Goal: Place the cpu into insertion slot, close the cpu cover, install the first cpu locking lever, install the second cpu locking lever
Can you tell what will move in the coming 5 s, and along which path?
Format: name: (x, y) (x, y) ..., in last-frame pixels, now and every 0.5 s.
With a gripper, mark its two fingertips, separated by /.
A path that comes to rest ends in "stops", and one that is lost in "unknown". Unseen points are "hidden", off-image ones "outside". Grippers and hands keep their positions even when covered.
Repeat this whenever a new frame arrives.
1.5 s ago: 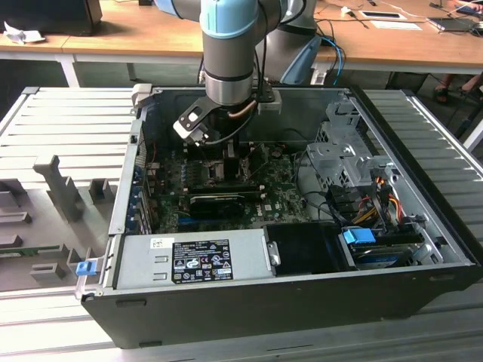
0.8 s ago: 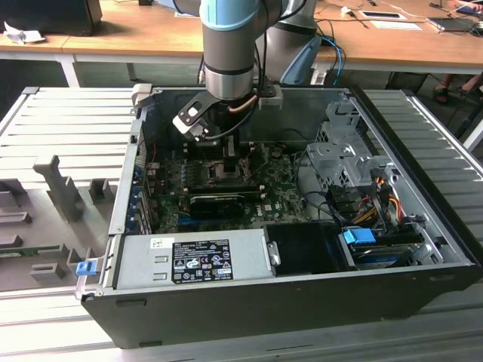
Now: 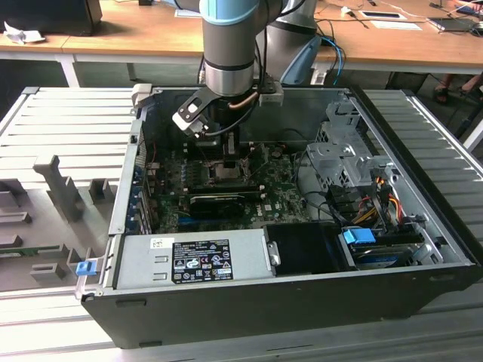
gripper: (230, 168)/(230, 167) (231, 168)/(231, 167) (232, 166)/(232, 166) (233, 161)/(233, 161) (233, 160)/(233, 159) (233, 157)/(233, 157) (233, 155)/(233, 155) (235, 154)/(235, 153) (235, 149)/(235, 149) stops

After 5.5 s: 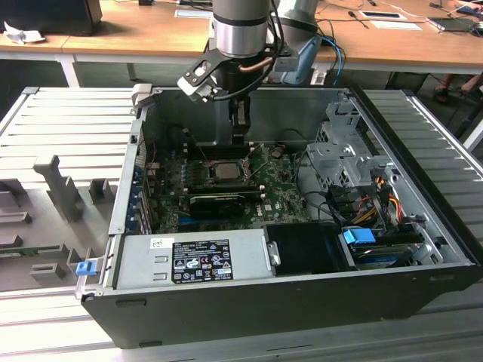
gripper: (238, 144)/(238, 144) (243, 144)/(243, 144) (251, 144)/(251, 143) (258, 143)/(258, 143) (265, 143)/(265, 143) (274, 143)/(274, 143) (280, 143)/(280, 143) (282, 146)/(282, 146) (281, 153)/(281, 153) (277, 156)/(277, 156) (272, 156)/(272, 156)

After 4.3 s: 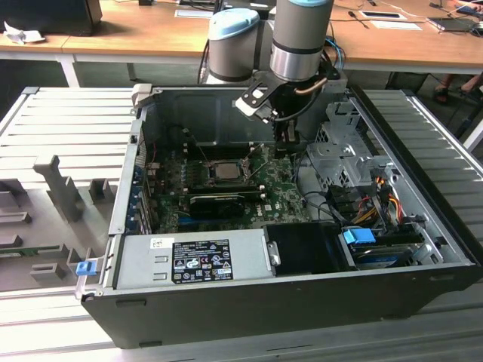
metal CPU socket cover: (257, 162) (257, 162) (256, 161) (254, 160) (252, 159) (251, 159) stops
gripper: (280, 156)/(280, 156) (275, 156)/(275, 156) (271, 156)/(271, 156) (268, 156)/(268, 156) (265, 157)/(265, 156) (261, 157)/(261, 156) stops

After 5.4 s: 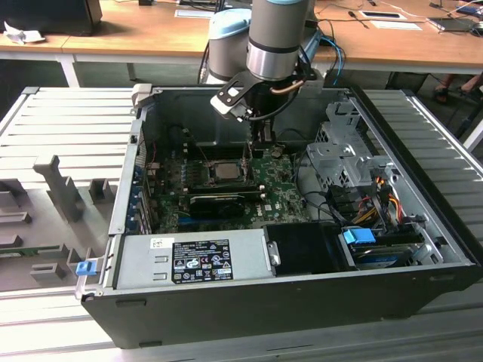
metal CPU socket cover: (248, 158) (247, 158) (239, 163) (228, 171) stops
metal CPU locking lever: (248, 149) (247, 149) (246, 149) (245, 149) (243, 149) (239, 151) (230, 156) stops
gripper: (257, 157)/(257, 157) (256, 157)/(256, 157) (255, 157)/(255, 157) (251, 157)/(251, 157) (249, 159)/(249, 159) (245, 162)/(245, 162) (234, 164)/(234, 164) (230, 164)/(230, 164) (228, 164)/(228, 164) (228, 161)/(228, 161) (228, 154)/(228, 154)

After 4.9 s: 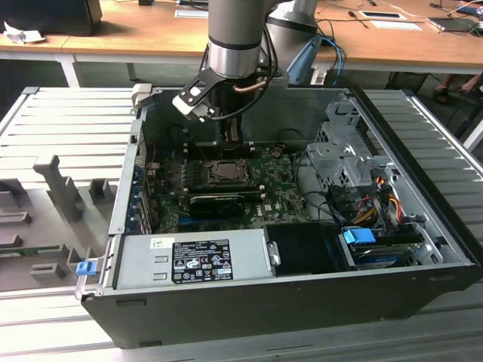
gripper: (228, 156)/(228, 156) (228, 147)/(228, 146) (228, 142)/(228, 141) stops

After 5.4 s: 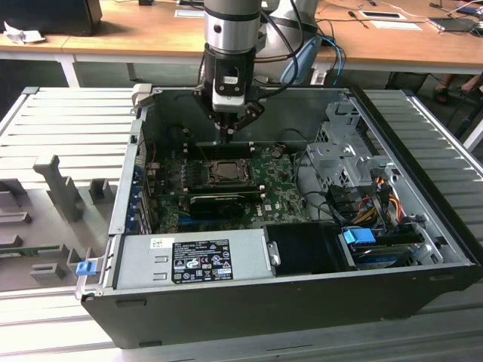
gripper: (226, 142)/(226, 142) (226, 142)/(226, 142) (226, 142)/(225, 142) (225, 142)/(225, 142) (225, 142)/(224, 142) (224, 142)/(224, 142) (224, 142)/(224, 142) (223, 143)/(223, 143) (217, 142)/(217, 142) (213, 143)/(213, 143) (203, 146)/(203, 146)

